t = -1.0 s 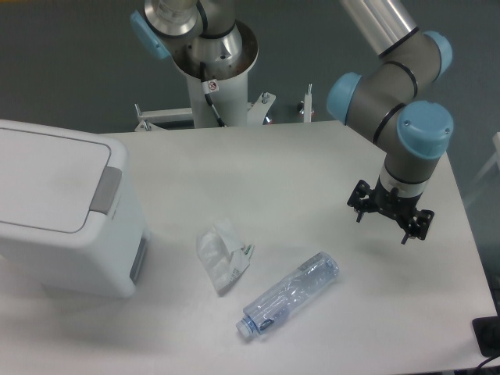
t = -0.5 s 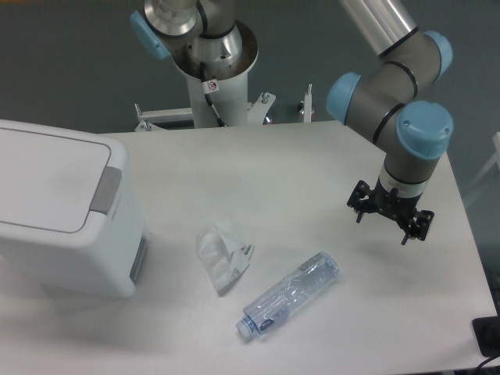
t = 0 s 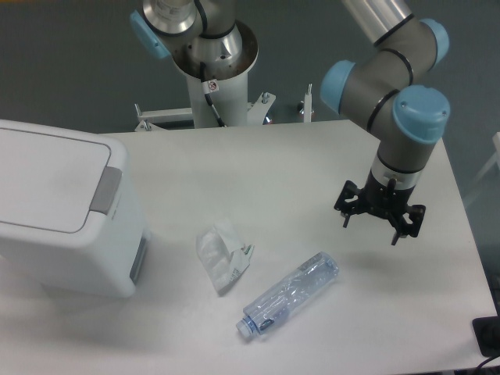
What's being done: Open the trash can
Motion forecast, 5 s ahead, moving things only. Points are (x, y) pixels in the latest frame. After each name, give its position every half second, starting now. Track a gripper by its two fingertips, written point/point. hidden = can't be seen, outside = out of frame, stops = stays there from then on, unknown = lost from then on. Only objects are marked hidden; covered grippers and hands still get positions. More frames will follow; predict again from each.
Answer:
white trash can lid: (45, 179) (45, 179) (45, 179) (45, 179) (45, 179) (45, 179) (2, 104) hidden hidden hidden hidden
gripper: (392, 242)/(348, 225) (356, 245)/(309, 231) (263, 250)/(211, 232) (180, 219)/(125, 194) (163, 218)/(110, 191) (162, 222)/(110, 195) (162, 222)/(109, 196) (204, 227)/(146, 202) (325, 256)/(271, 238) (397, 272)/(348, 255) (411, 275)/(364, 256)

